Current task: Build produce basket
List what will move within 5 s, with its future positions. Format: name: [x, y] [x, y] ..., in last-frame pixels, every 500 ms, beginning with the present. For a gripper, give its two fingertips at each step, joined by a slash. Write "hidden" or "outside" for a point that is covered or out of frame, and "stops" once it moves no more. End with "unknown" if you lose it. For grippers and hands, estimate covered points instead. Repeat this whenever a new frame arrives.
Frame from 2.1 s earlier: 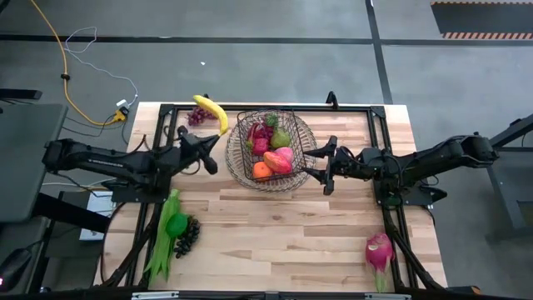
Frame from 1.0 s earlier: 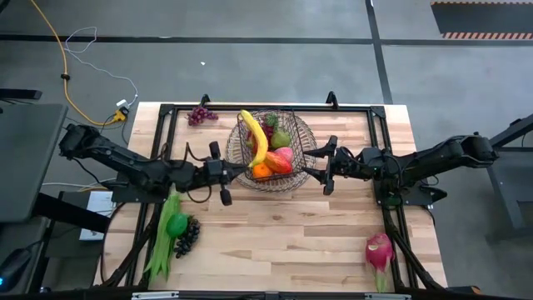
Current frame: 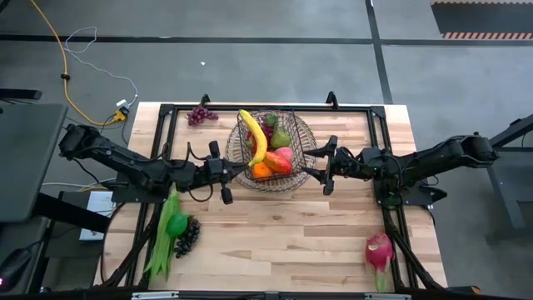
yellow banana: [256, 135] [255, 133] [252, 133] [256, 137] [257, 142] [256, 146] stops
robot's left gripper: [249, 165]/[249, 165] [249, 163]/[249, 163] [248, 160]/[248, 160] [253, 161]/[253, 161] [254, 161]/[254, 163] [247, 153]/[250, 160] [222, 152]/[224, 162] [218, 152]/[220, 161] [221, 150]/[225, 164] stops
robot's right gripper: [301, 168]/[303, 153] [301, 167]/[303, 153] [301, 167]/[303, 153] [301, 167]/[303, 153] [301, 167]/[303, 153] [301, 167]/[303, 153] [301, 167]/[303, 153] [301, 167]/[303, 153] [301, 167]/[303, 153] [301, 167]/[303, 153] [310, 192]/[314, 182]

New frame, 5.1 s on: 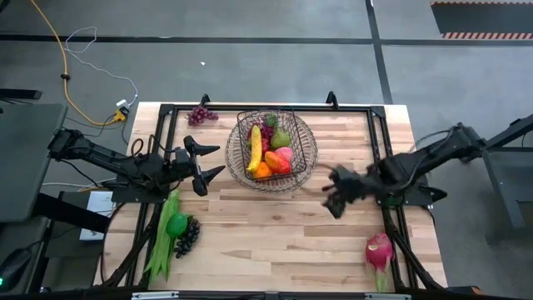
pink dragon fruit: [379, 256] [379, 256] [379, 256] [379, 256] [379, 256] [378, 256] [361, 252] [334, 245] [306, 228] [288, 180] [298, 156]
robot's right gripper: [322, 203]/[329, 194] [365, 263]/[380, 257] [367, 290]/[383, 285] [376, 286]/[391, 282] [378, 284]/[393, 280] [377, 279]/[391, 276] [384, 278]/[386, 277] [386, 281]/[386, 281] [326, 243]/[326, 243] [302, 195]/[302, 195] [296, 157]/[296, 157]

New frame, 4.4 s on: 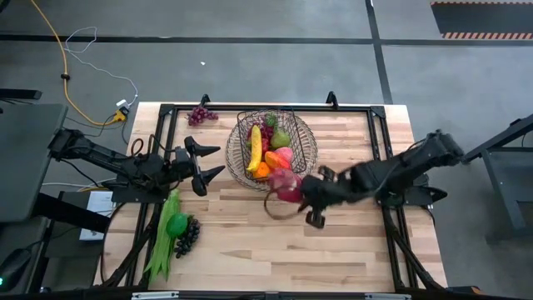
pink dragon fruit: [286, 185] [296, 161] [304, 142] [303, 145] [303, 166] [305, 201] [305, 181] [305, 147] [295, 130] [285, 120] [282, 122]
robot's right gripper: [306, 200]/[306, 200] [297, 160]/[297, 160] [293, 156]/[293, 156] [293, 156]/[293, 156] [294, 167]/[294, 167] [297, 187]/[297, 187] [295, 173]/[295, 173] [293, 151]/[293, 151] [293, 144]/[293, 144] [288, 143]/[288, 143] [285, 146]/[286, 145]

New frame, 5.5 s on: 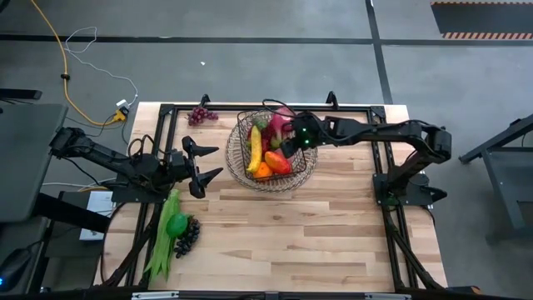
robot's left gripper: [219, 150]/[223, 169] [220, 151]/[224, 170] [221, 156]/[223, 175] [223, 159]/[224, 179] [224, 157]/[227, 177] [224, 156]/[227, 175] [224, 156]/[227, 176] [223, 153]/[228, 173] [222, 151]/[228, 170] [208, 185]/[216, 199] [177, 205]/[191, 216]
robot's right gripper: [281, 147]/[289, 143] [306, 153]/[313, 144] [302, 176]/[304, 164] [301, 172]/[303, 158] [301, 172]/[303, 158] [302, 166]/[303, 160] stops

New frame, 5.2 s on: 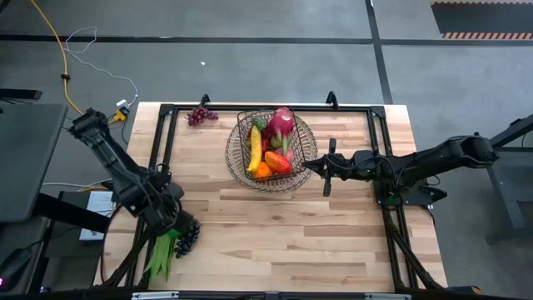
green lime: [177, 224] [177, 224] [177, 224] [180, 221] [202, 202] [226, 177] [231, 172] [235, 168] [242, 163] [251, 157] [260, 151]
robot's left gripper: [173, 210]/[187, 221] [169, 213]/[184, 224] [168, 214]/[183, 226] [170, 216]/[180, 225] [201, 186]/[206, 200] [234, 166]/[237, 182] [237, 155]/[238, 171] [237, 156]/[238, 171] [237, 156]/[238, 171] [244, 150]/[248, 164] [256, 143]/[263, 155]

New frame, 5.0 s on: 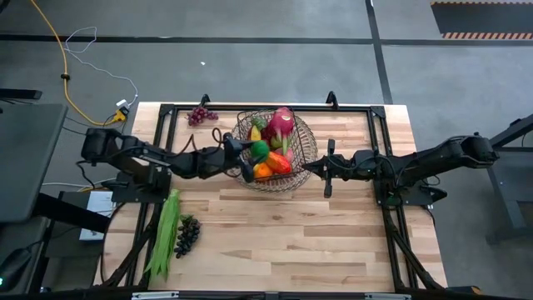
robot's left gripper: [256, 143]/[263, 155] [257, 140]/[265, 152] [256, 140]/[265, 153] [255, 139]/[265, 157] [232, 147]/[239, 169] [220, 150]/[224, 173] [220, 150]/[224, 172] [219, 147]/[224, 169] [207, 128]/[221, 140] [197, 108]/[214, 112] [187, 107]/[204, 112]

